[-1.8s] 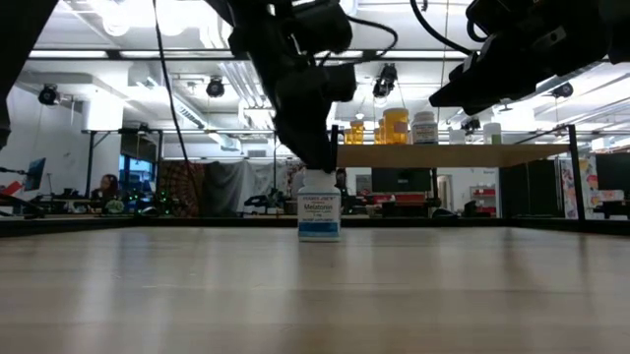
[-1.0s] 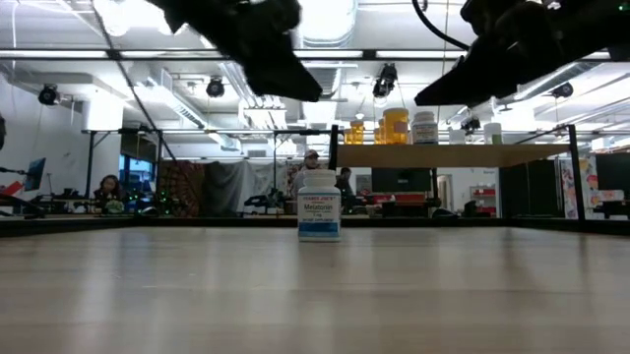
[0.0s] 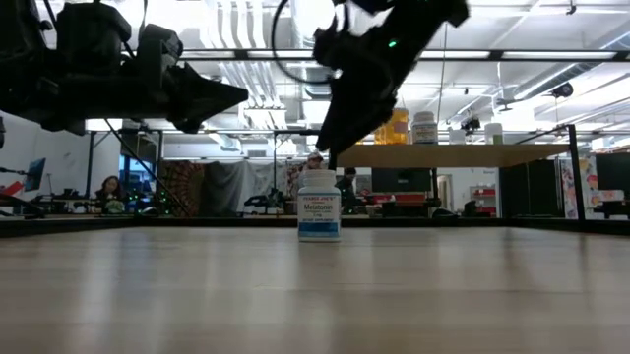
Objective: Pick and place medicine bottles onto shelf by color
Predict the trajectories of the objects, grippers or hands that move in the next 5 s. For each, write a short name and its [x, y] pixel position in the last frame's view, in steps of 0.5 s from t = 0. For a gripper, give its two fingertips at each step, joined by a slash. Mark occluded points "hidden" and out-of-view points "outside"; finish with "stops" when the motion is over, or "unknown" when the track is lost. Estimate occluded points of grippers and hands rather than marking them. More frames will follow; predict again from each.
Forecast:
white melatonin bottle with blue label: [319, 206] [322, 206] [368, 162] [446, 89] [471, 84] [477, 93] [462, 105] [445, 119] [438, 124] stops
robot's right gripper: [321, 145]/[333, 149] [311, 179]/[322, 179] [320, 158]/[324, 161] [443, 62]/[436, 69] [476, 61]/[468, 66] [476, 75]/[468, 80] [464, 84]/[458, 88] [440, 109]/[436, 111] [435, 110]/[431, 112] [431, 109]/[427, 112] [431, 107]/[427, 109]

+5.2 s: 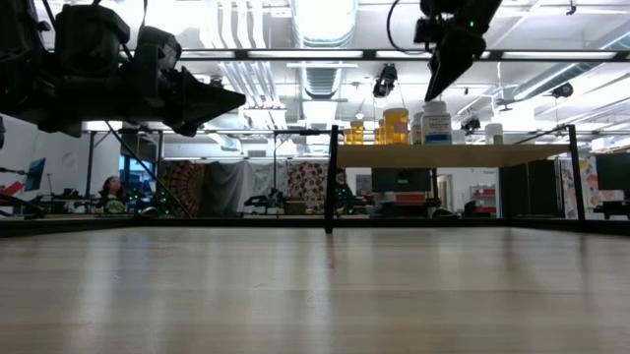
slim white bottle: hidden hidden hidden hidden hidden hidden hidden [475, 55] [494, 102] [486, 122] [482, 130]
robot's left gripper: [247, 92]/[247, 92] [248, 90]/[248, 90] [247, 93]/[247, 93] [244, 85]/[244, 85] stops
robot's right gripper: [430, 99]/[426, 101] [420, 53]/[418, 55] [533, 22]/[529, 30] outside outside outside outside [468, 37]/[475, 44] [488, 88]/[495, 90] [477, 119]/[485, 120] [475, 120]/[485, 121]

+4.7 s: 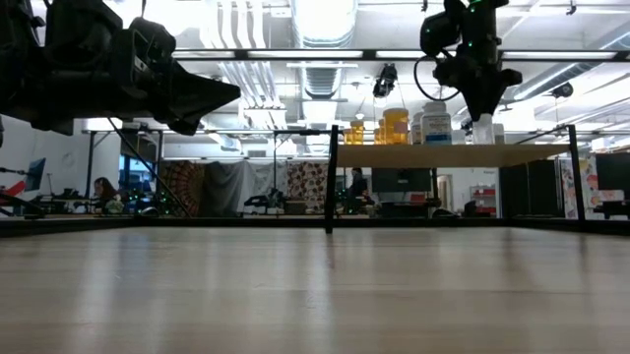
small white bottle with green label: [493, 136] [493, 136] [493, 136] [493, 136] [493, 136] hidden hidden hidden [471, 135] stops
robot's right gripper: [477, 122]/[485, 122] [473, 120]/[487, 121] [473, 102]/[492, 101] [476, 121]/[498, 117] [479, 131]/[501, 125] [478, 131]/[498, 127] [474, 131]/[491, 129] [468, 130]/[482, 129] [461, 130]/[479, 129] [456, 112]/[473, 113] [446, 52]/[449, 54]

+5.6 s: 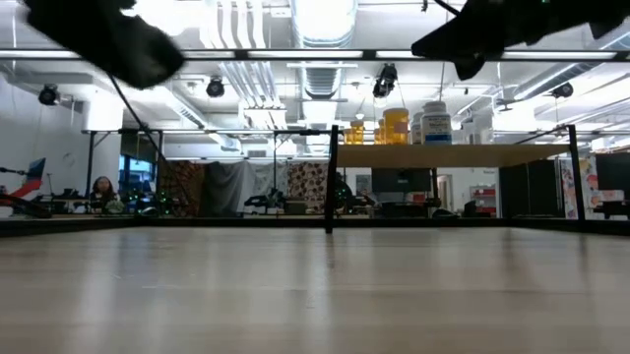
slim orange pill bottle: hidden hidden hidden hidden hidden hidden hidden hidden [178, 114] [281, 86] [291, 98]
robot's left gripper: [169, 73]/[169, 73] outside outside outside outside outside outside outside [176, 121]/[172, 120] [290, 88]/[289, 81] [300, 102]/[300, 97]
robot's right gripper: [411, 49]/[411, 49] [421, 62]/[421, 63] [427, 53]/[427, 53] [427, 52]/[426, 53] [428, 51]/[428, 51] [428, 51]/[428, 51] [428, 51]/[428, 51] [428, 51]/[428, 51] [396, 29]/[391, 39] [324, 34]/[328, 62] [279, 70]/[292, 89]

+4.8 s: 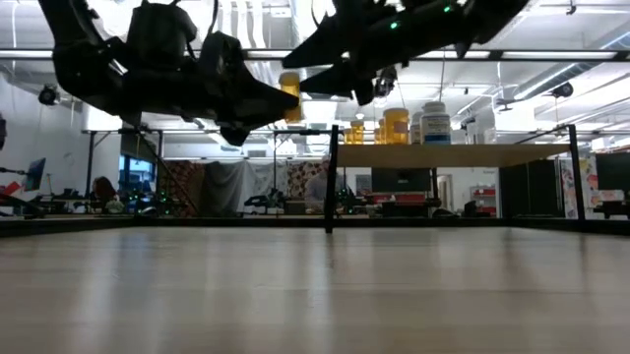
slim orange pill bottle: [290, 97] [291, 98] [290, 98] [289, 100] [290, 101] [292, 98] [304, 81] [337, 99] [359, 114] [364, 123] [366, 124]
robot's left gripper: [300, 99]/[300, 95] [300, 102]/[300, 97] [300, 102]/[299, 97] [299, 103]/[299, 98] [299, 104]/[299, 97] [299, 105]/[298, 91] [284, 107]/[281, 90] [275, 98]/[272, 82] stops
robot's right gripper: [288, 61]/[300, 83] [268, 74]/[281, 90] [274, 72]/[280, 79] [274, 73]/[279, 81] [274, 74]/[279, 81] [275, 75]/[279, 82] [290, 46]/[294, 53] [339, 77]/[347, 78] [347, 95]/[356, 95] [352, 105]/[361, 105] [358, 107]/[368, 108]

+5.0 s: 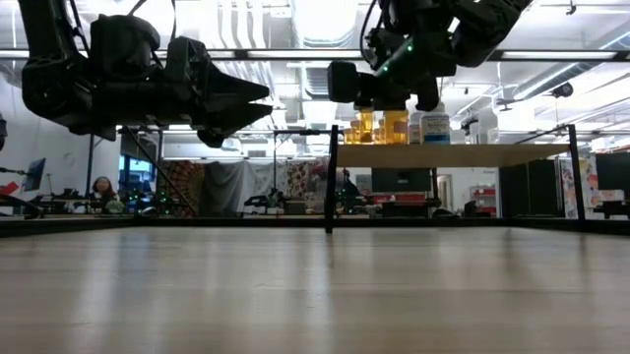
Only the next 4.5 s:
robot's left gripper: [274, 101]/[271, 86] [274, 103]/[271, 88] [274, 103]/[271, 88] [274, 103]/[271, 88] [274, 103]/[271, 87] [271, 102]/[268, 87] [245, 86]/[245, 86] [217, 83]/[217, 82] [193, 96]/[193, 96] [180, 107]/[180, 107]
robot's right gripper: [358, 107]/[368, 108] [359, 111]/[368, 112] [355, 111]/[367, 113] [351, 109]/[370, 112] [342, 95]/[367, 97] [336, 47]/[342, 48] [393, 45]/[393, 45] [457, 35]/[457, 35] [508, 51]/[508, 51] [492, 84]/[492, 84]

